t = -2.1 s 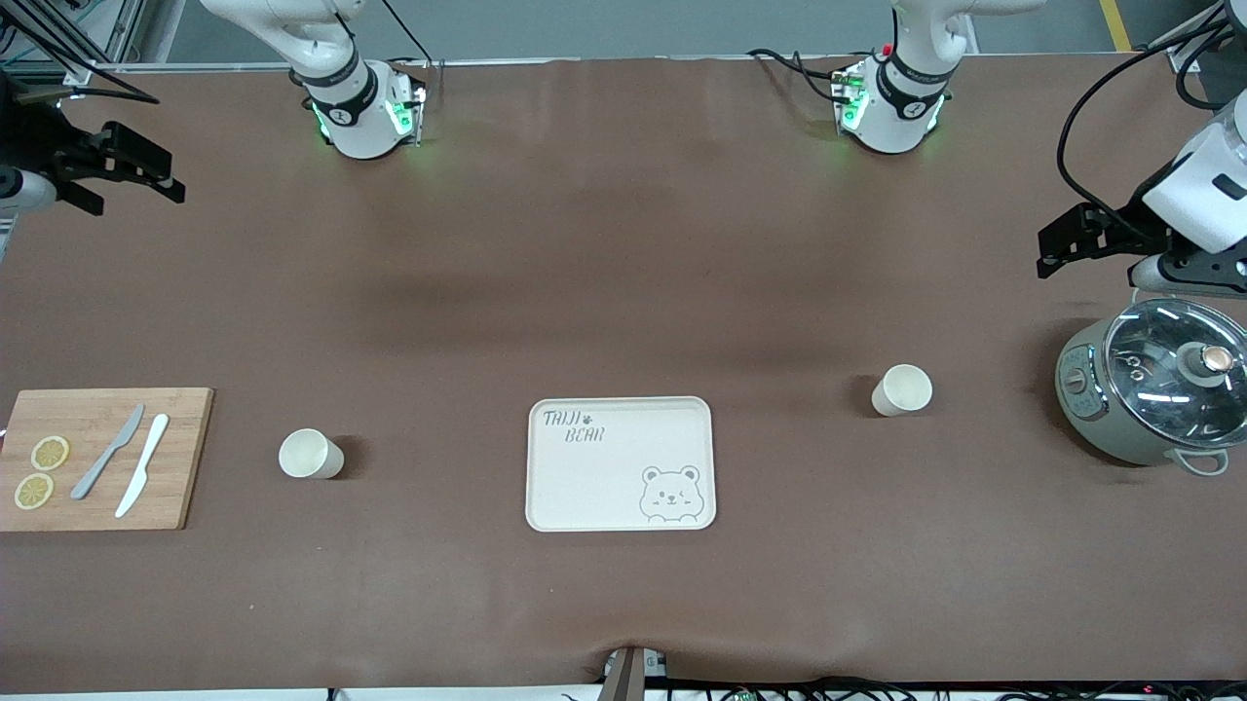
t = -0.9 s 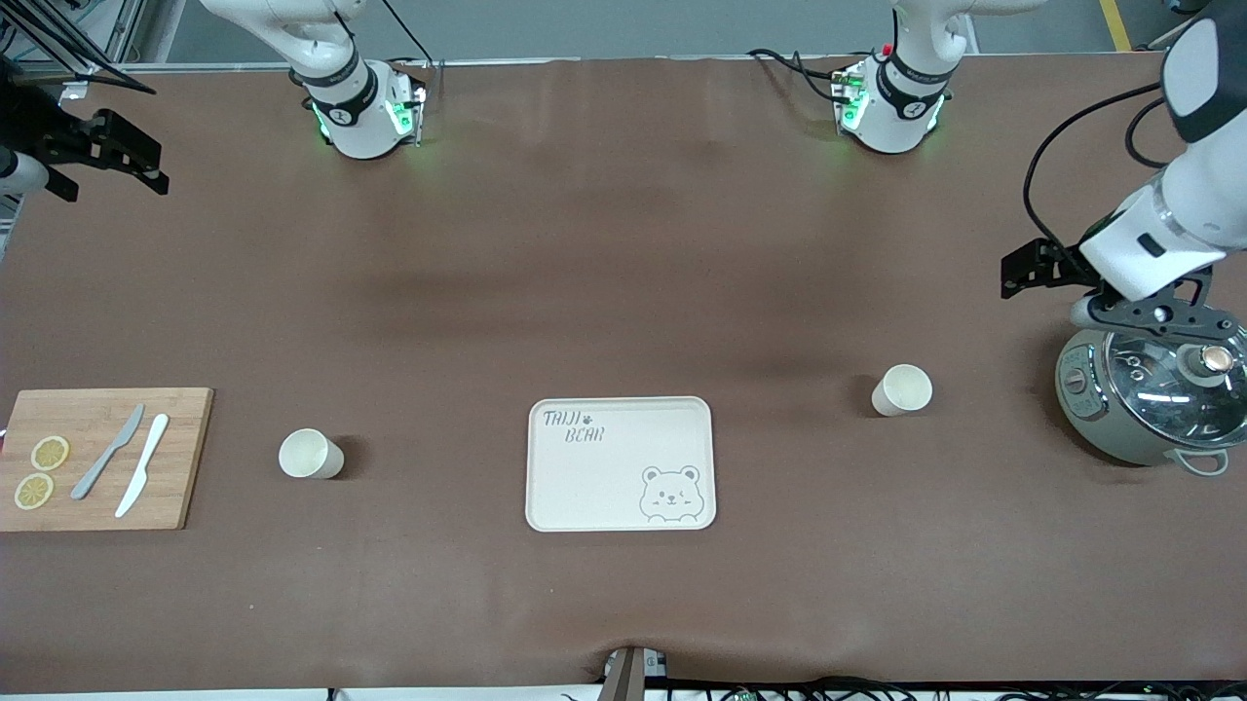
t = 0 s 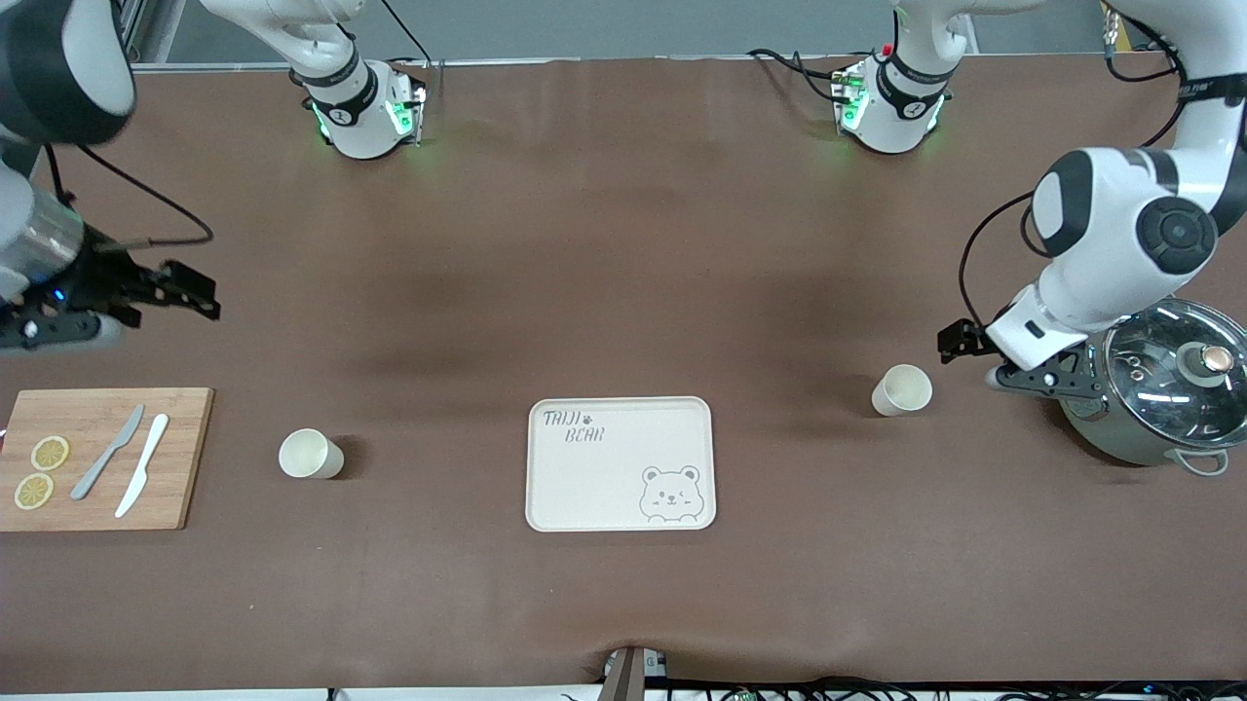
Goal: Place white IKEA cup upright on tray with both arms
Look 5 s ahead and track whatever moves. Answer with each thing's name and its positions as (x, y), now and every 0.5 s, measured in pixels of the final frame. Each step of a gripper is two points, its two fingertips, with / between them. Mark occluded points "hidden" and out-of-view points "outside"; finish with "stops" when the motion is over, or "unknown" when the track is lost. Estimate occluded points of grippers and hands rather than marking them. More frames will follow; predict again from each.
white cup: (310, 454) (310, 454) (310, 454) (310, 454) (310, 454) (310, 454) (310, 454) (310, 454) (309, 454) (306, 459) (336, 455)
white cup: (902, 389) (902, 389) (902, 389) (902, 389) (902, 389) (902, 390) (905, 395) (905, 408) (823, 422) (746, 436) (708, 441)
robot's left gripper: (947, 358)/(1008, 366) (907, 385)/(963, 394) (907, 388)/(962, 396) (898, 395)/(950, 402) (898, 395)/(951, 401) (897, 400)/(939, 405) (912, 404)/(916, 405) (920, 421)/(922, 421) (834, 429)/(836, 429) (755, 439)/(757, 438) (711, 443)/(713, 442)
robot's right gripper: (142, 319)/(215, 312) (190, 355)/(257, 346) (189, 424)/(251, 418) (227, 443)/(283, 436) (241, 455)/(296, 447) (251, 466)/(305, 458) (257, 469)/(309, 460) (268, 469)/(308, 462) (278, 468)/(301, 464) (291, 467)/(293, 467) (294, 464)/(296, 464)

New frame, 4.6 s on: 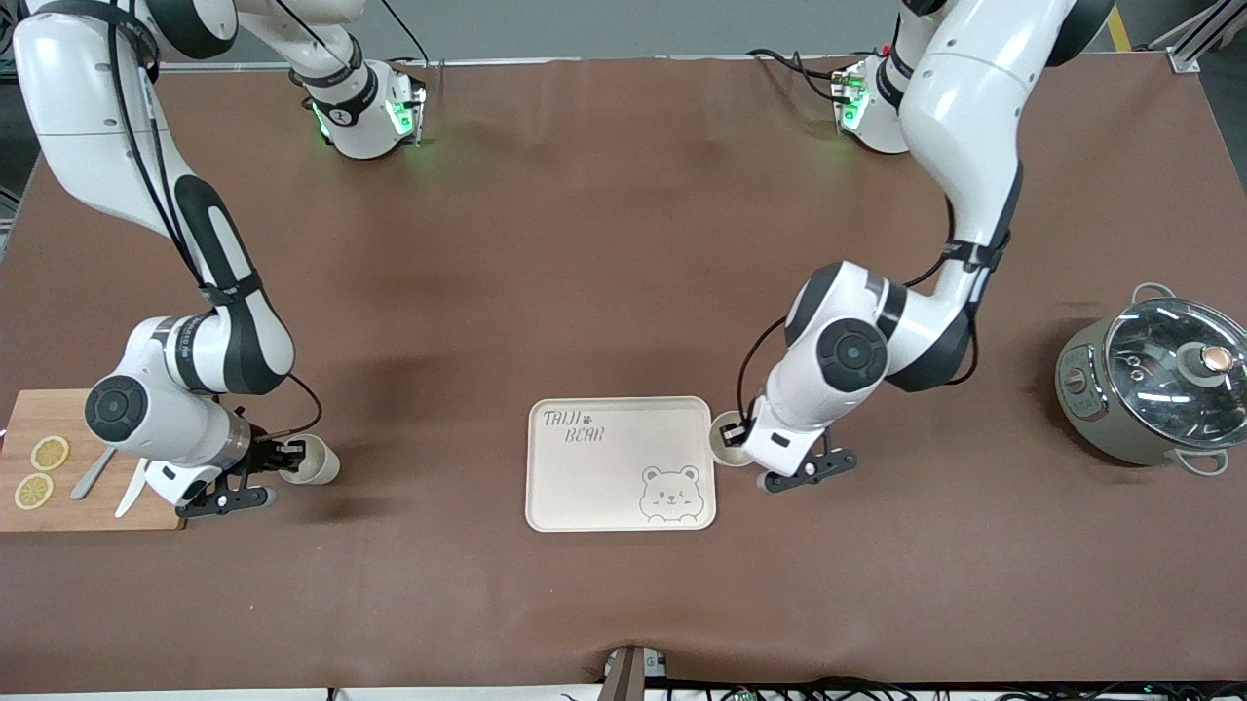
white cup: (306, 460) (342, 455) (379, 449) (469, 430) (523, 424) (545, 430) (563, 435) stops
white cup: (735, 438) (704, 441) (674, 444) stops
robot's left gripper: (747, 440)/(749, 440) (706, 443)/(708, 443) (688, 445)/(690, 444) (681, 453)/(700, 444) (673, 464)/(719, 440) (742, 467)/(793, 439) (877, 488)/(938, 475) (1025, 441)/(1099, 441) (1098, 328)/(1183, 332) (1088, 276)/(1171, 283) (1096, 268)/(1183, 275)
robot's right gripper: (291, 467)/(293, 467) (298, 463)/(300, 463) (366, 448)/(368, 448) (460, 426)/(463, 427) (513, 420)/(515, 420) (530, 427)/(532, 428) (550, 427)/(552, 428) (553, 429)/(554, 430) (551, 431)/(553, 432) (546, 431)/(558, 437) (517, 416)/(565, 438)

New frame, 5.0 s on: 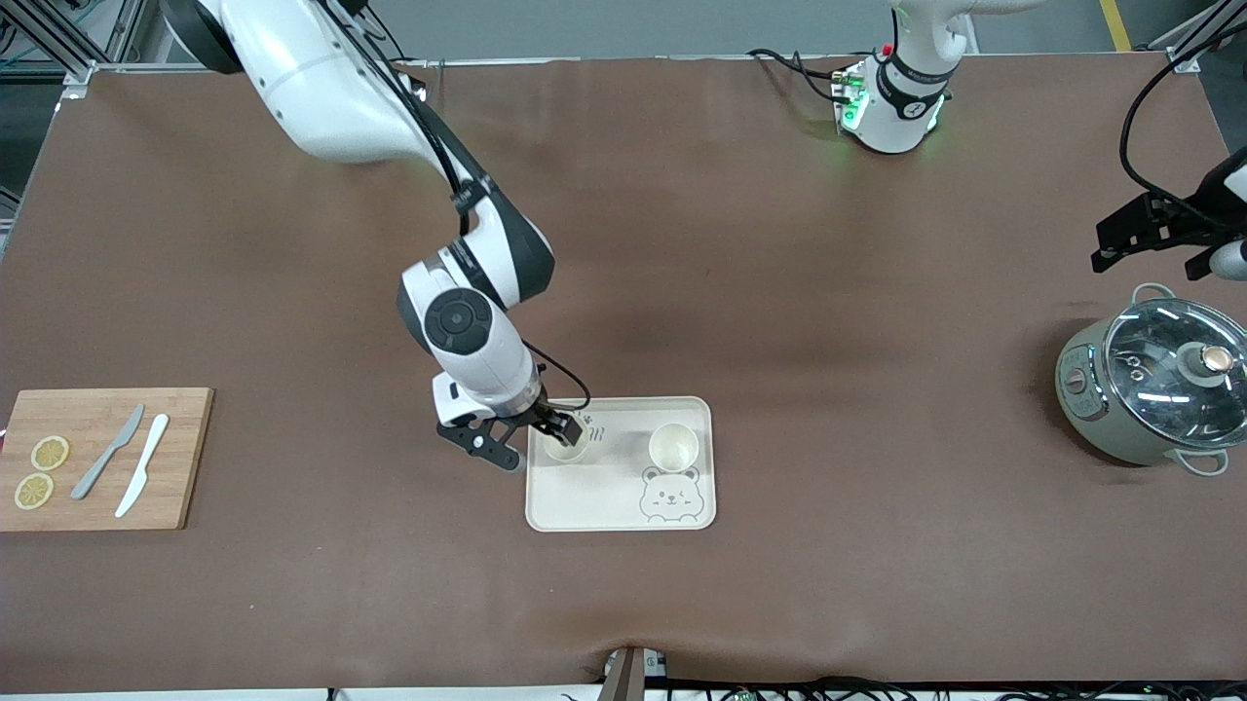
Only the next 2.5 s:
robot's left gripper: (1096, 268)/(1183, 274) (1087, 271)/(1175, 278) (1087, 270)/(1176, 277) (1064, 265)/(1152, 274) stops
robot's right gripper: (518, 416)/(565, 438) (327, 329)/(399, 337) (39, 287)/(126, 276) outside/(89, 272) stops

